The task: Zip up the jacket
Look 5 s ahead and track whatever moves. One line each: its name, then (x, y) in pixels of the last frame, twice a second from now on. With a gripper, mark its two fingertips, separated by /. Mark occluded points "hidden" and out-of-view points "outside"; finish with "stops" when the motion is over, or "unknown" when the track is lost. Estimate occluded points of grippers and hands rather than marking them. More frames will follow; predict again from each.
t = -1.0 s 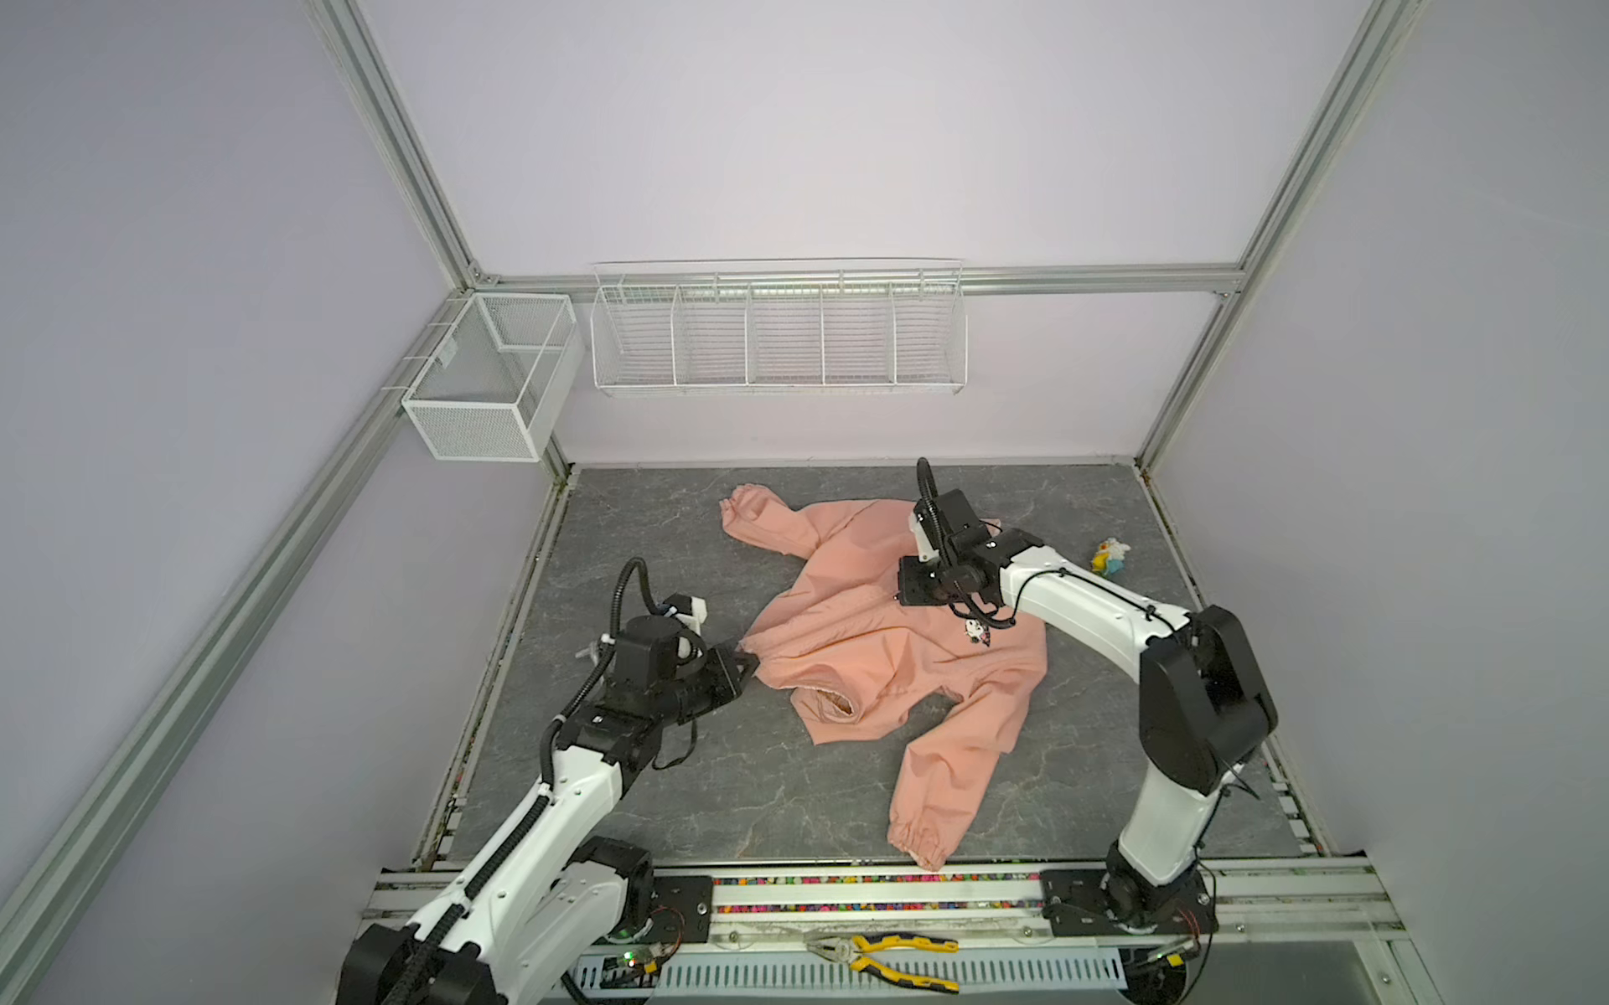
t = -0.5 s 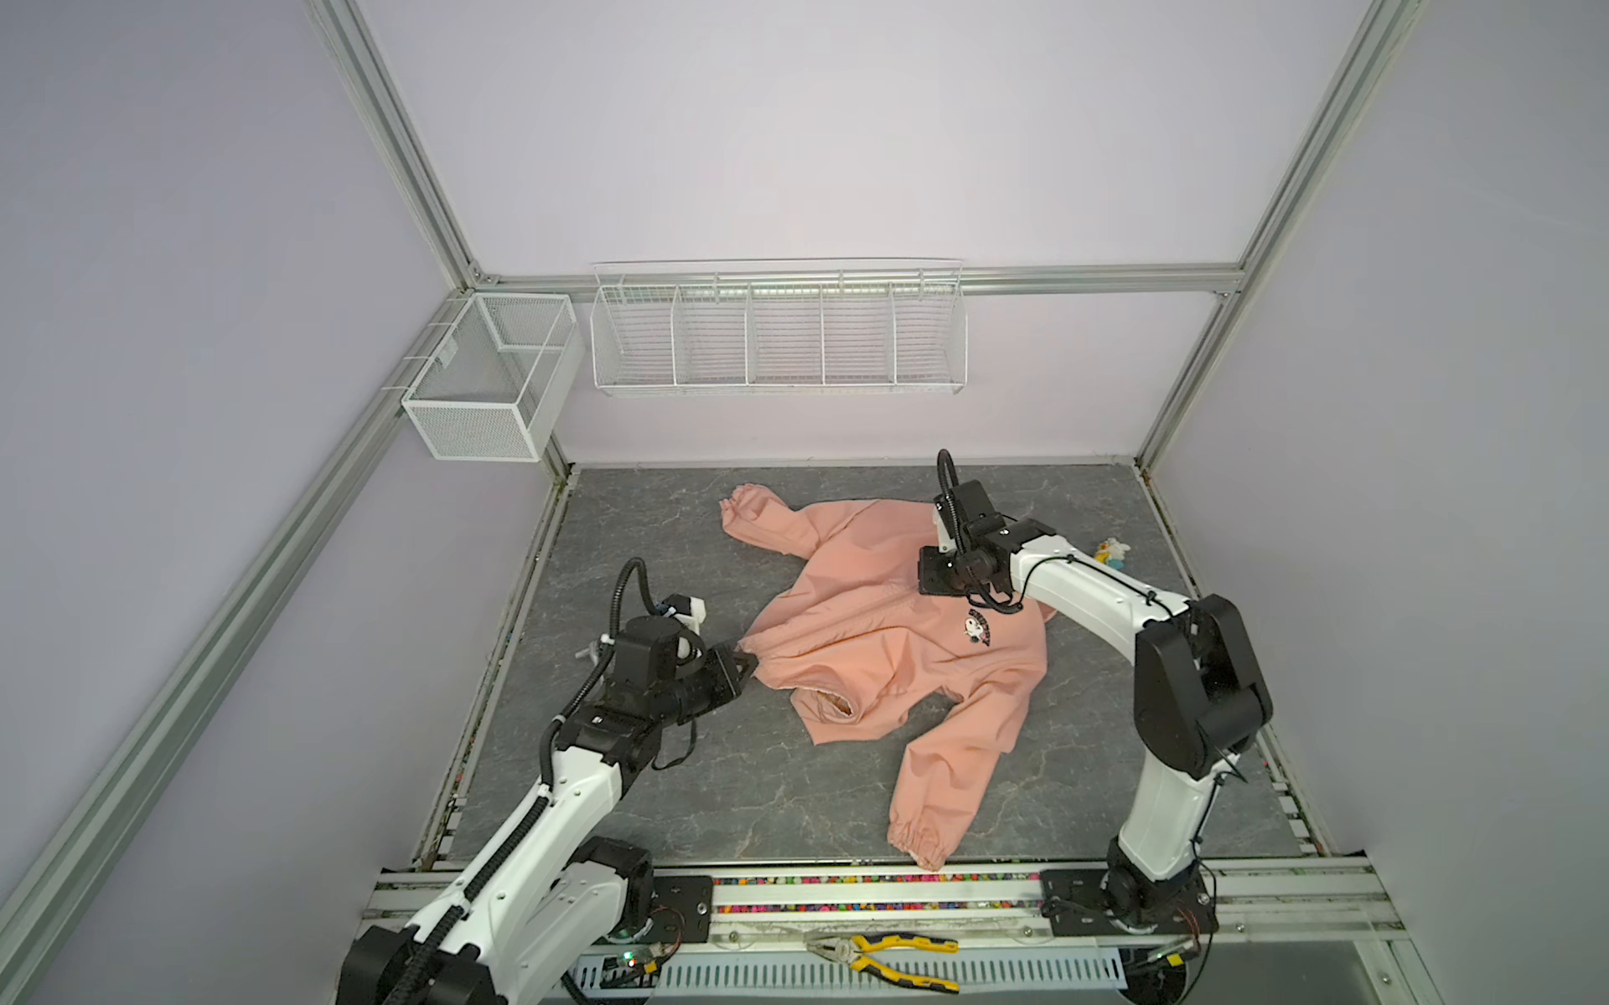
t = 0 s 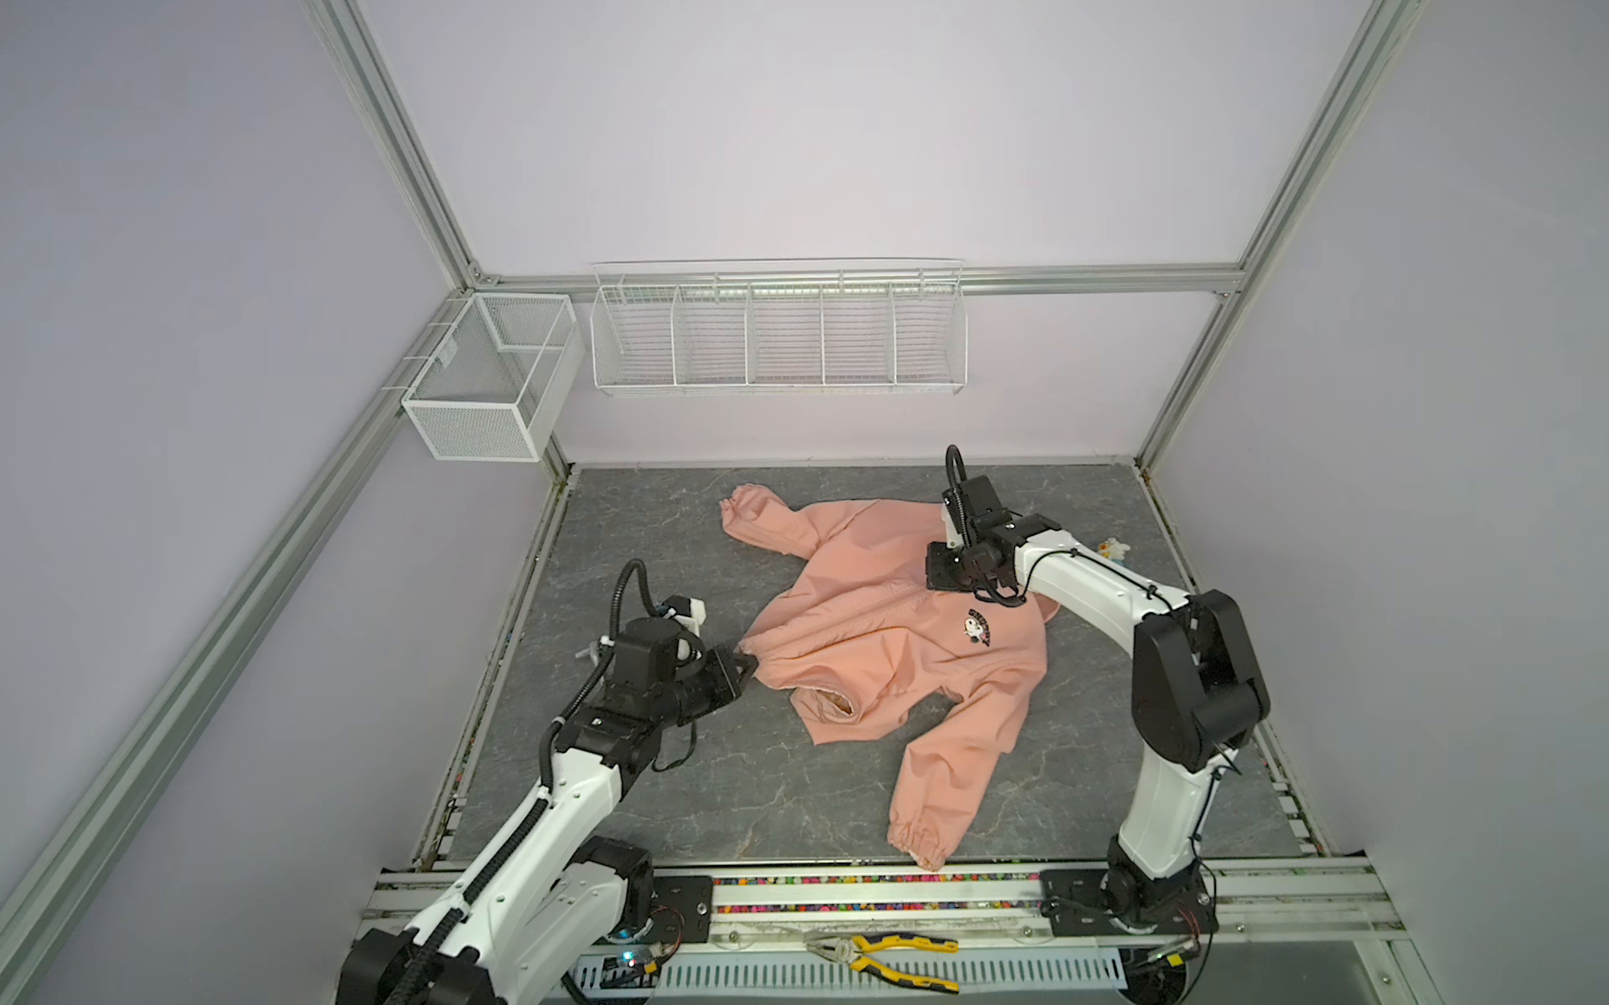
right gripper: (928, 580)/(933, 585) (933, 577)/(938, 582) (940, 572)/(945, 577) (951, 565)/(956, 570) (965, 556)/(970, 561) (977, 546)/(982, 551) (993, 538)/(998, 543) (998, 535)/(1003, 540) (1009, 532)/(1014, 537) (1021, 528)/(1026, 533) (1028, 523)/(1033, 528)

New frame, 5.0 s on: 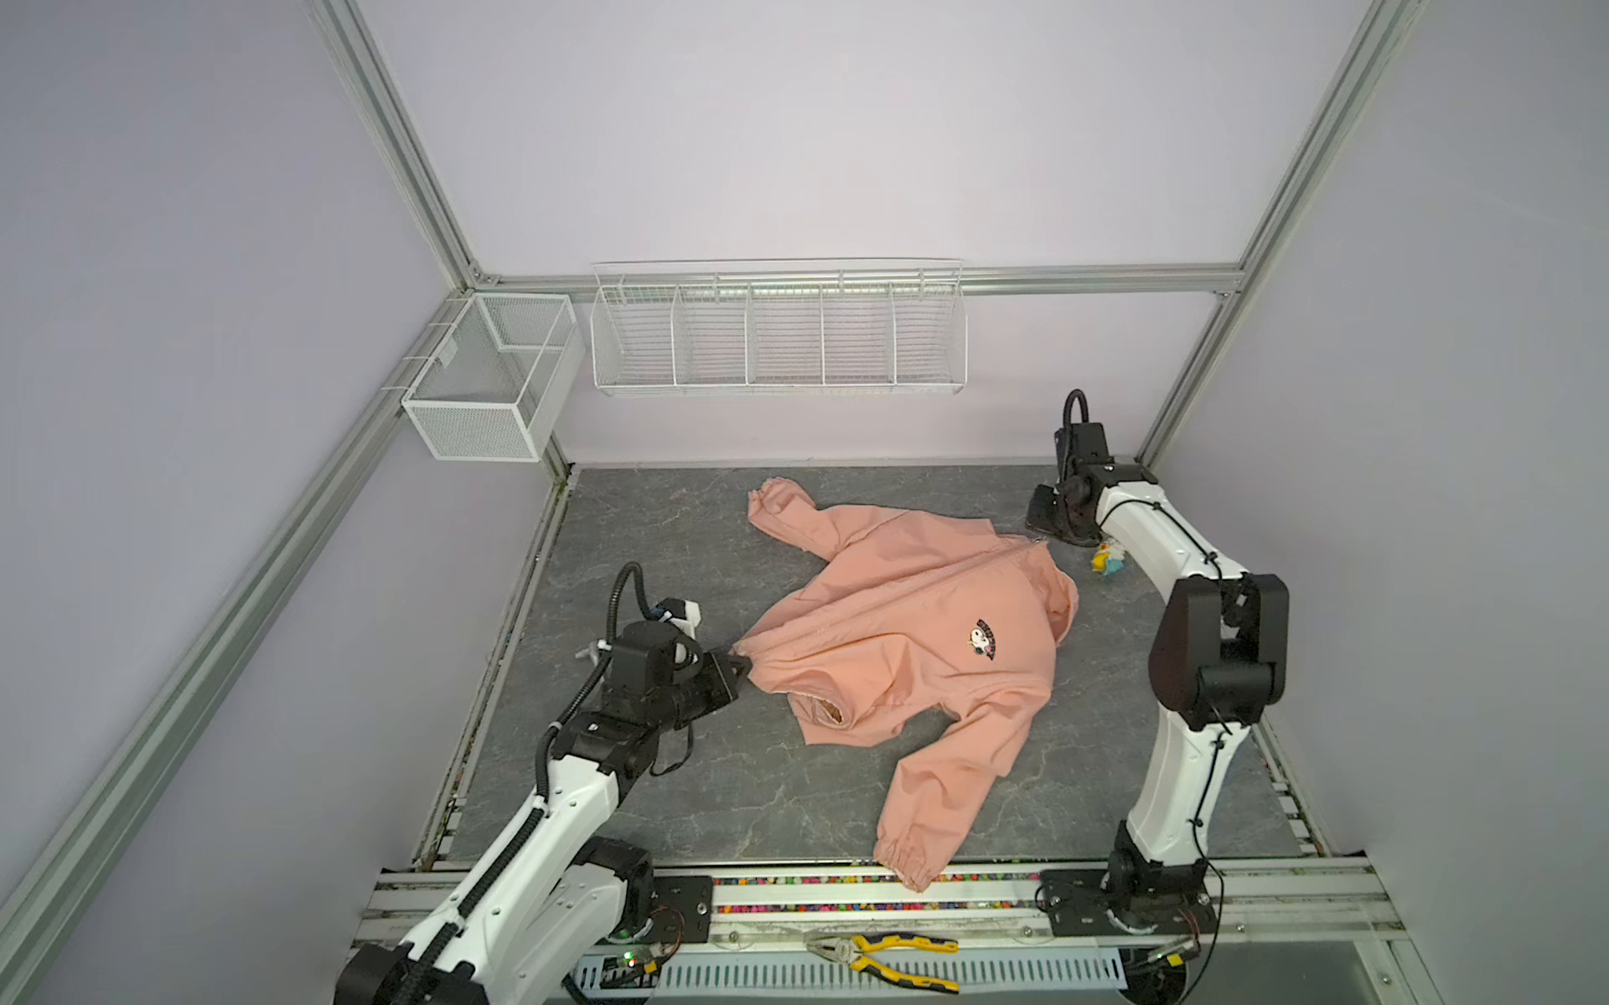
pink jacket: (918, 648) (909, 598) (897, 506) (894, 529) (873, 561) stops
left gripper: (749, 658)/(749, 666) (735, 554)/(735, 561) (708, 429)/(708, 437) (713, 544)/(713, 551) (710, 613)/(713, 626) (693, 588)/(703, 615) (676, 580)/(675, 604) (660, 583)/(635, 592) (648, 583)/(604, 581) stops
right gripper: (1028, 523)/(1033, 528) (1042, 468)/(1044, 473) (1071, 400)/(1073, 408) (1058, 488)/(1060, 496) (1050, 557)/(1050, 570) (1067, 541)/(1061, 568) (1074, 554)/(1077, 578) (1074, 585)/(1094, 596) (1069, 612)/(1104, 612) (1048, 616)/(1086, 616) (1048, 616)/(1086, 616)

